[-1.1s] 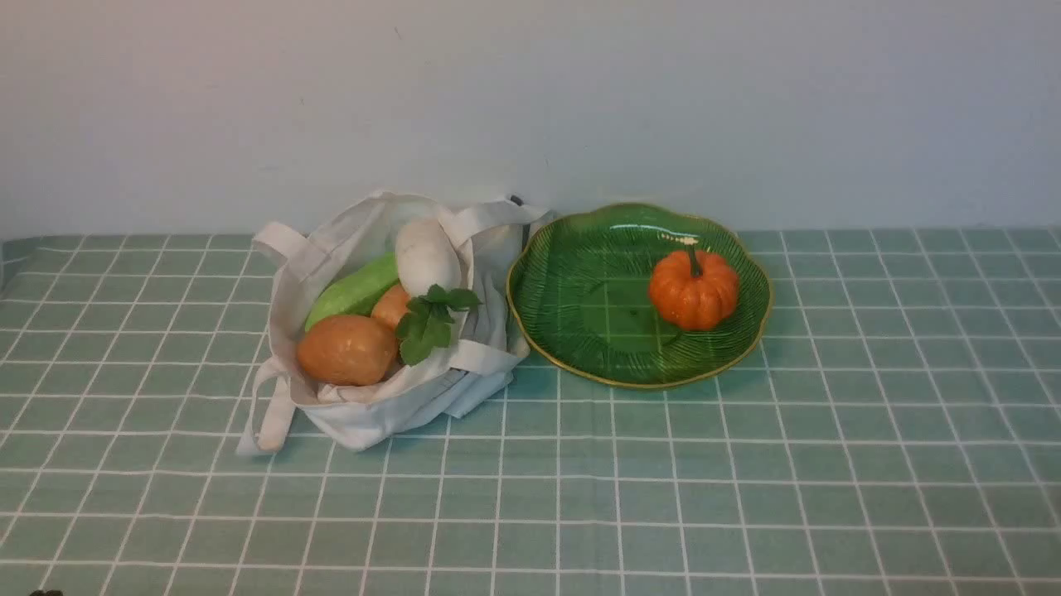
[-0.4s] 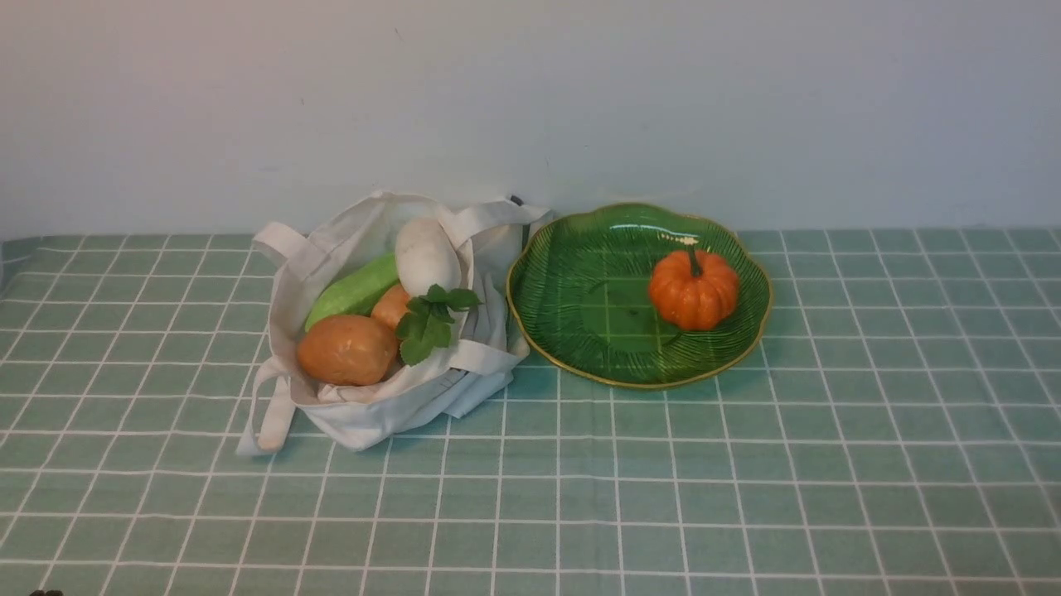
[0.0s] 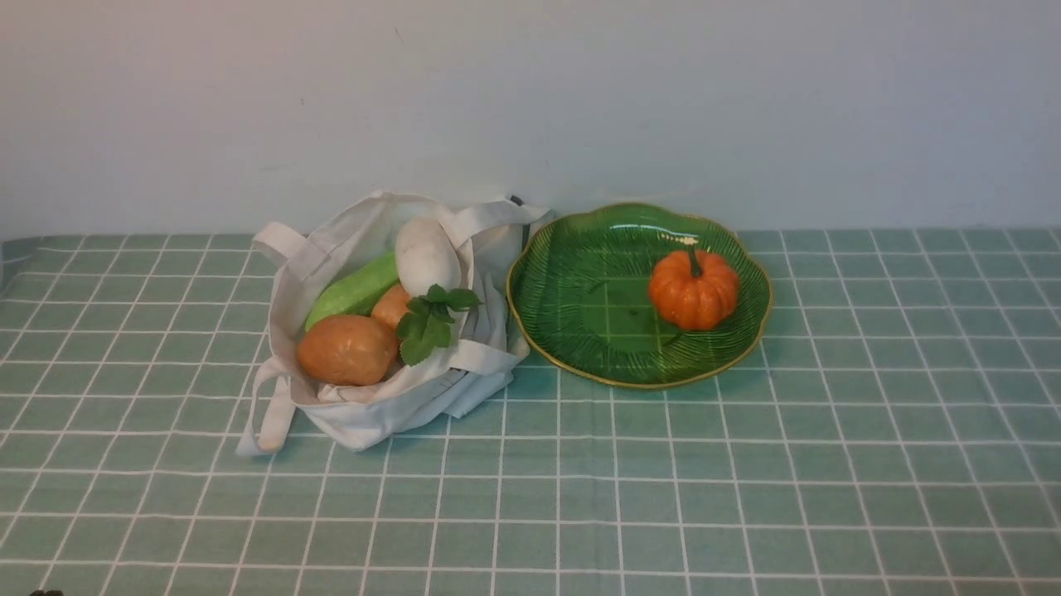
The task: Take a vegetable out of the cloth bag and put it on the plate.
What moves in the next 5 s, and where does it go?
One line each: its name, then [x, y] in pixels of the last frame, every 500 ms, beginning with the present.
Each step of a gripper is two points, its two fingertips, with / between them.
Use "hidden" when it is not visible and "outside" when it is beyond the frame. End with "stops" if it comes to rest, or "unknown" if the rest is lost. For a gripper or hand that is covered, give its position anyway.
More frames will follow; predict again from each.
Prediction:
white radish with green leaves: [429, 281] [429, 281] [429, 281] [429, 281] [429, 281] [429, 281] [427, 283] [422, 286] [471, 287] [524, 288] [617, 289]
robot's left gripper: outside outside [150, 590]/[150, 590] [91, 458]/[91, 458] [310, 438]/[310, 438] [381, 268]/[381, 268] [387, 208]/[431, 190] [405, 257]/[450, 234] [338, 225]/[387, 208] [515, 239]/[568, 233] [613, 251]/[663, 241]

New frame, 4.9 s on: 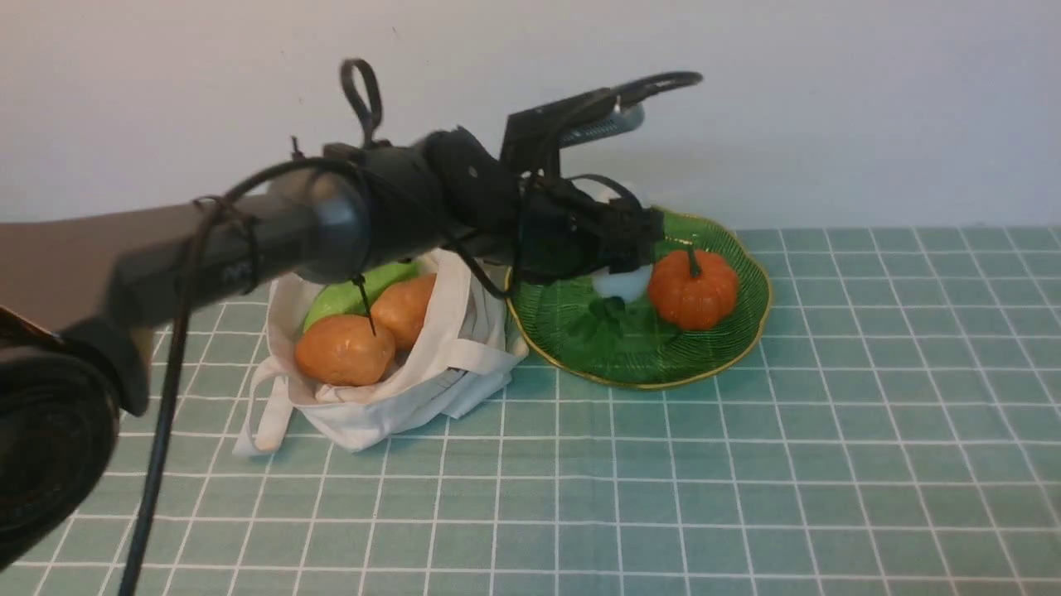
white radish with green leaves: [617, 285] [620, 315] stops
robot's left gripper: [606, 241]/[656, 231] [592, 271]/[666, 254] [455, 160]/[465, 161] [169, 326]/[169, 326] [185, 541]/[185, 541] [176, 567]/[176, 567] [133, 576]/[133, 576] [79, 590]/[79, 590] outside stops

